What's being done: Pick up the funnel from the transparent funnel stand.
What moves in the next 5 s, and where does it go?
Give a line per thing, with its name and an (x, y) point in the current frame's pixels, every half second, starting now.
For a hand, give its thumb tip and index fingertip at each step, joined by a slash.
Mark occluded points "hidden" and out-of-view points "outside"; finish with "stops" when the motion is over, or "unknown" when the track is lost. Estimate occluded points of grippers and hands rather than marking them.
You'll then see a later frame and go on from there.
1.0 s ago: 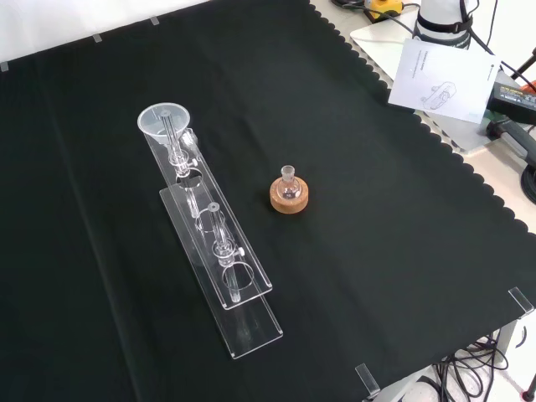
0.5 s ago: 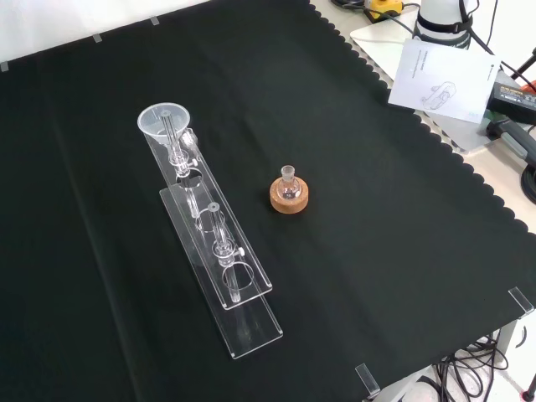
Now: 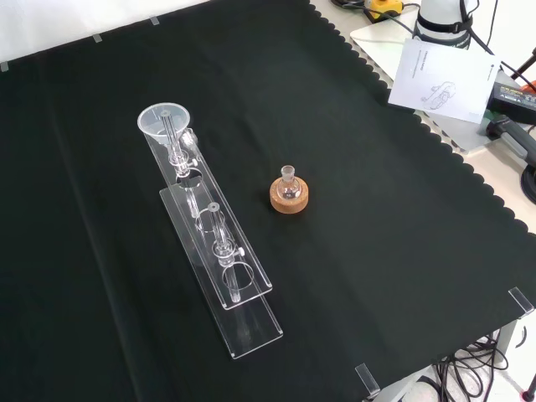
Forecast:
robot hand: outside outside outside outside outside outside (202, 110)/(128, 106) (200, 122)/(122, 119) (202, 131)/(126, 131) (199, 130)/(122, 131) (200, 135)/(126, 137)

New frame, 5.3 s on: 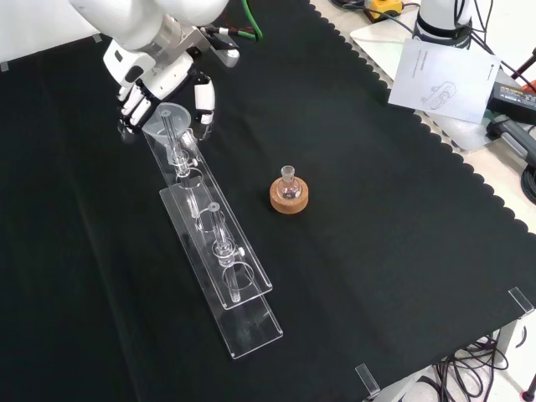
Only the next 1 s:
translucent plastic funnel: (165, 125) (166, 102) (167, 79)
robot hand: (200, 138)/(129, 141) (200, 117)/(129, 114) (200, 96)/(129, 88)

